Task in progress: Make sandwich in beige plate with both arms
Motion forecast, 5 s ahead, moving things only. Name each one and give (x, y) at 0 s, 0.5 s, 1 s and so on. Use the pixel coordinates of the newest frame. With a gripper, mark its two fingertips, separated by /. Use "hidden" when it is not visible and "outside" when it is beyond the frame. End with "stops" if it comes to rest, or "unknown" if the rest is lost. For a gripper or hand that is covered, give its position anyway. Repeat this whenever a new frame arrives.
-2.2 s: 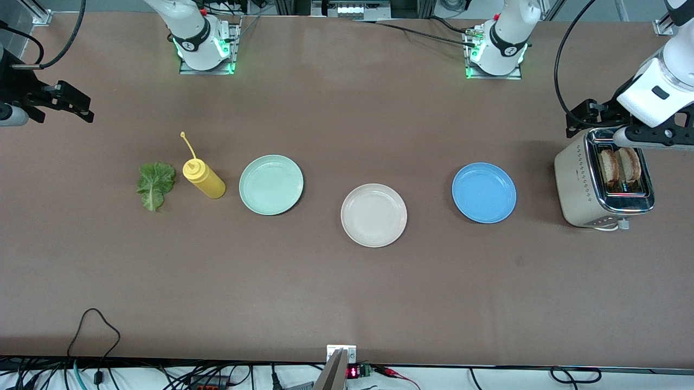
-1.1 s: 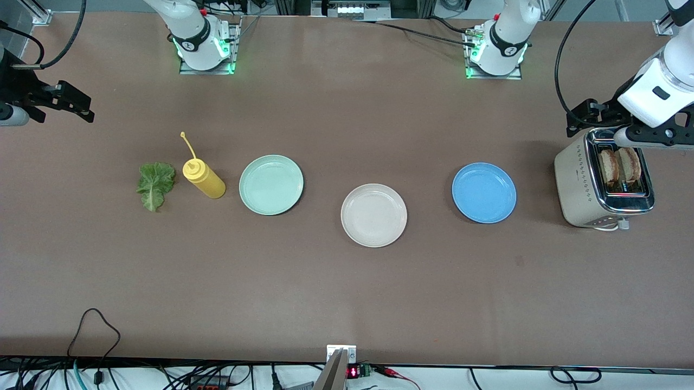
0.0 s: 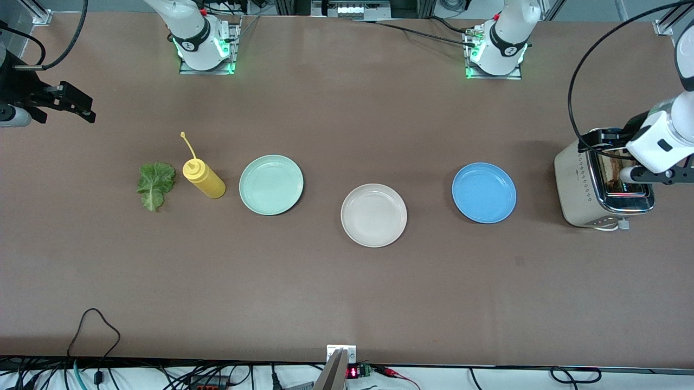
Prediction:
slice of bread: (609, 168) (609, 168) (609, 168) (609, 168) (609, 168) (611, 166) (613, 161) (600, 155) (537, 153) (445, 179) (391, 203)
robot's left gripper: (581, 148)/(622, 149) (601, 150)/(641, 148) (609, 165)/(647, 164) (602, 163)/(639, 164) (599, 163)/(629, 164) (605, 165)/(613, 165) (619, 157)/(621, 157) (625, 138)/(628, 138) (549, 134)/(551, 135) (459, 174)/(460, 174) (402, 200)/(402, 201)

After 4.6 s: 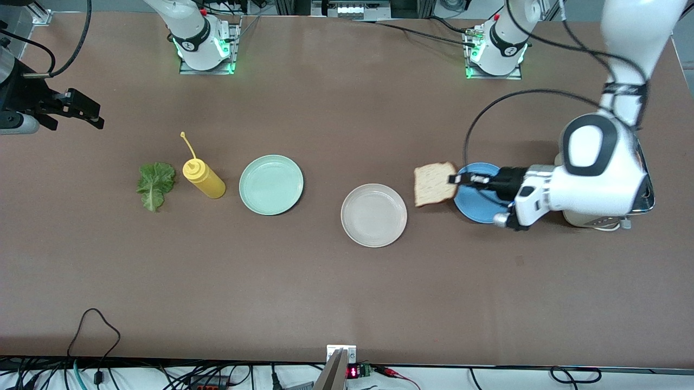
slice of bread: (435, 184) (385, 206) (377, 208) (375, 208) (372, 209) (372, 210) stops
robot's left gripper: (450, 179)/(451, 179) (400, 202)/(400, 203) (392, 203)/(392, 203) (385, 201)/(385, 201) (386, 204)/(386, 205) (389, 204)/(393, 209) (414, 201)/(428, 214) (452, 187)/(478, 201) (508, 174)/(543, 187) (549, 157)/(593, 165) (567, 137)/(612, 142)
robot's right gripper: (57, 126)/(100, 125) (58, 127)/(101, 125) (58, 127)/(101, 125) (58, 127)/(101, 126) (65, 132)/(107, 126) (87, 144)/(122, 126) (100, 160)/(121, 131) (123, 181)/(132, 147) (153, 184)/(161, 153) (183, 187)/(190, 159) (189, 190)/(197, 163)

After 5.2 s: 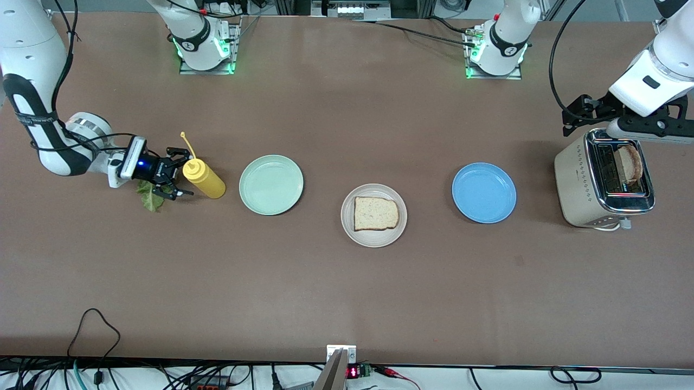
yellow squeeze bottle: (203, 178) (203, 178) (202, 182) (202, 186) (207, 202) (237, 220) (273, 224) (309, 219) (322, 221) (336, 220) (331, 226)
robot's right gripper: (193, 192)/(202, 165) (202, 193)/(210, 165) (210, 192)/(217, 168) (213, 190)/(217, 176) (220, 211)/(224, 197) (245, 239)/(250, 224) (286, 243)/(292, 230) (318, 234)/(323, 223) (333, 236)/(336, 227) (347, 234)/(348, 227) (341, 242)/(339, 237)

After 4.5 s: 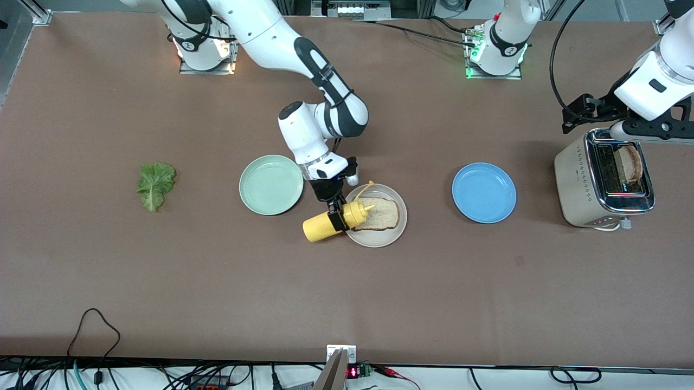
yellow squeeze bottle: (336, 220) (331, 226) (325, 232) (325, 234) (325, 231) (307, 235) (279, 244) (247, 238) (226, 224) (205, 210) (199, 195)
robot's right gripper: (347, 234)/(348, 227) (342, 242)/(340, 237) (335, 248)/(331, 243) (338, 246)/(333, 242) (338, 244)/(334, 240) (331, 244)/(332, 238) (291, 261)/(296, 251) (255, 260)/(263, 247) (239, 242)/(245, 227) (221, 221)/(225, 207) (213, 203)/(215, 189)

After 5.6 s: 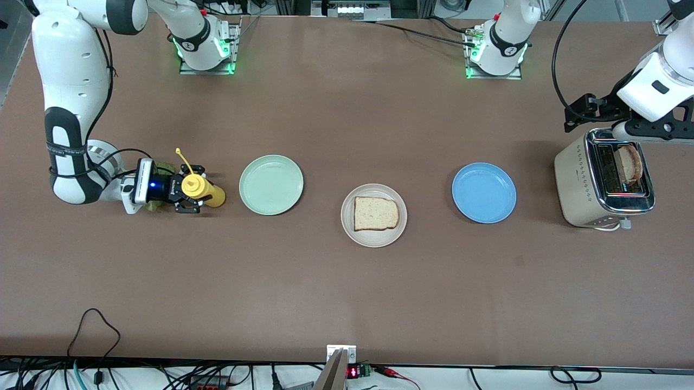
robot's right gripper: (215, 197)/(217, 184) (215, 199)/(217, 181) (210, 204)/(213, 175) (201, 203)/(204, 174) (179, 197)/(183, 168) (142, 200)/(146, 170) (137, 202)/(141, 170) (117, 202)/(126, 170) (108, 205)/(125, 178) (106, 194)/(133, 177) (114, 185)/(143, 178)

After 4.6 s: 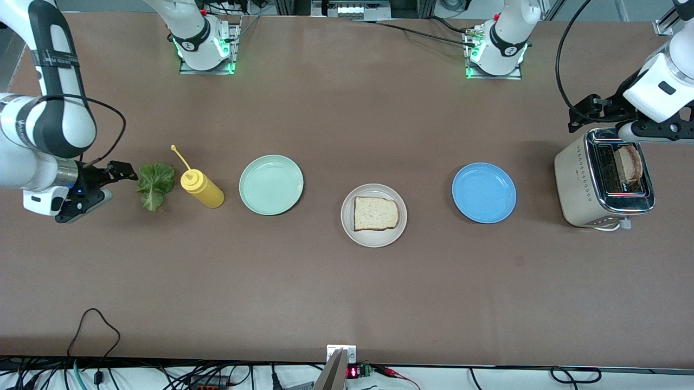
green lettuce leaf: (156, 184) (156, 184) (156, 184) (156, 184) (156, 182) (148, 187) (142, 197) (173, 206) (240, 191) (318, 172) (354, 190)
robot's right gripper: (107, 193)/(134, 178) (115, 185)/(144, 179) (131, 189)/(159, 184) (140, 188)/(165, 184) (151, 188)/(159, 187) (147, 193)/(150, 192) (140, 206)/(143, 204) (169, 216)/(172, 213) (240, 201)/(243, 198) (316, 174)/(318, 172) (353, 197)/(355, 194)

